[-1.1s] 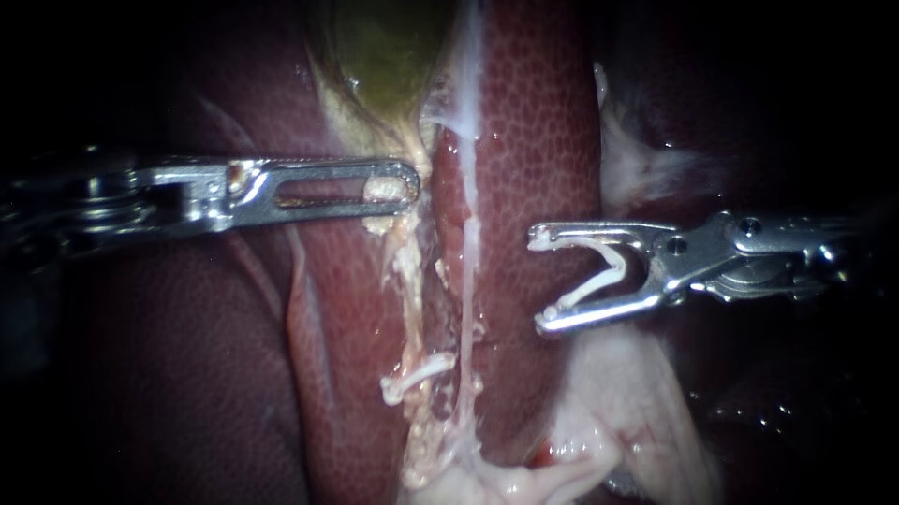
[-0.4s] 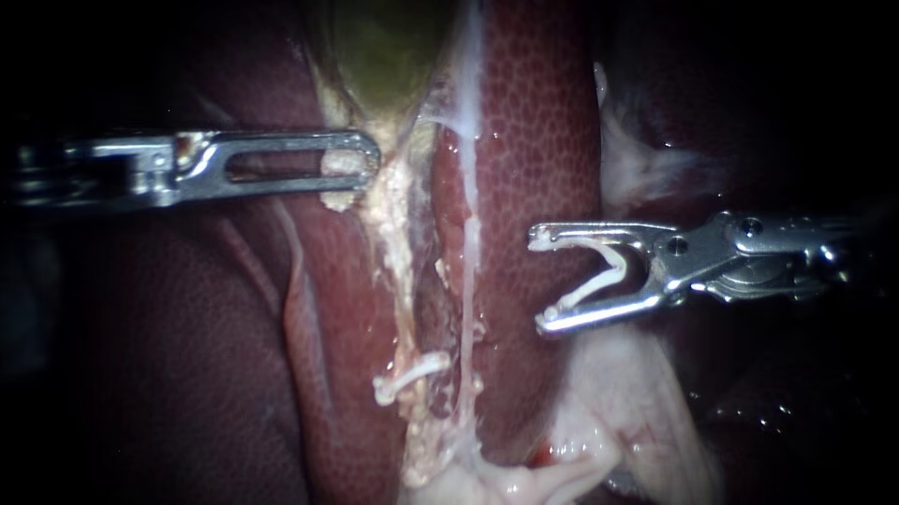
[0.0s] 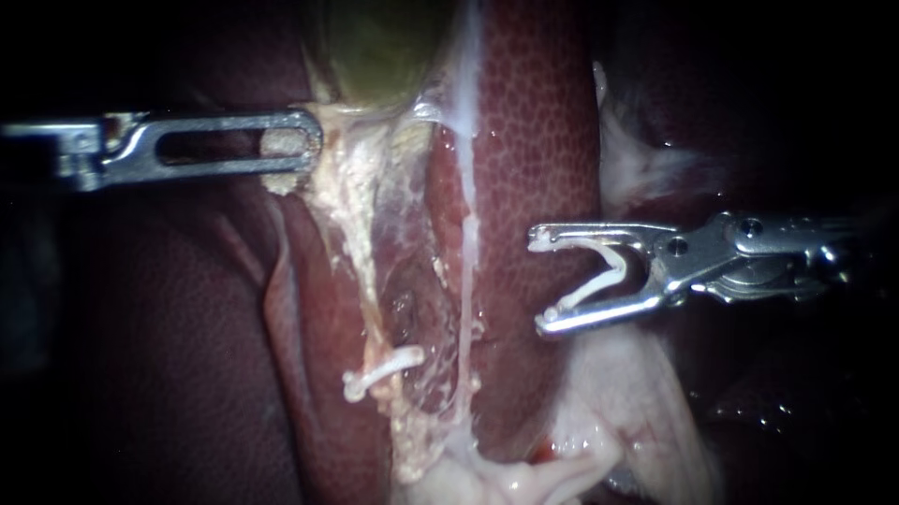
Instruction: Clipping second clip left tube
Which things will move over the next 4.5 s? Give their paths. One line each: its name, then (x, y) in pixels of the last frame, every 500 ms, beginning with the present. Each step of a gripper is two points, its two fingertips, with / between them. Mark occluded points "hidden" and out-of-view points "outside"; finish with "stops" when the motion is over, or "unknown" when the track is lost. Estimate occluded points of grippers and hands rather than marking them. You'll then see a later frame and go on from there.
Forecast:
white surgical clip: (586, 275) (570, 281) (482, 315) (421, 336) (396, 352) (374, 375) (368, 381) (367, 379) stops
right gripper: (530, 234)/(538, 328) (514, 238)/(523, 334) (429, 276)/(437, 370) (375, 298)/(376, 388) (353, 315)/(351, 404) (327, 340)/(334, 429) (315, 350)/(326, 430) (313, 358)/(320, 417) (312, 369)/(314, 398) (310, 373)/(313, 390)

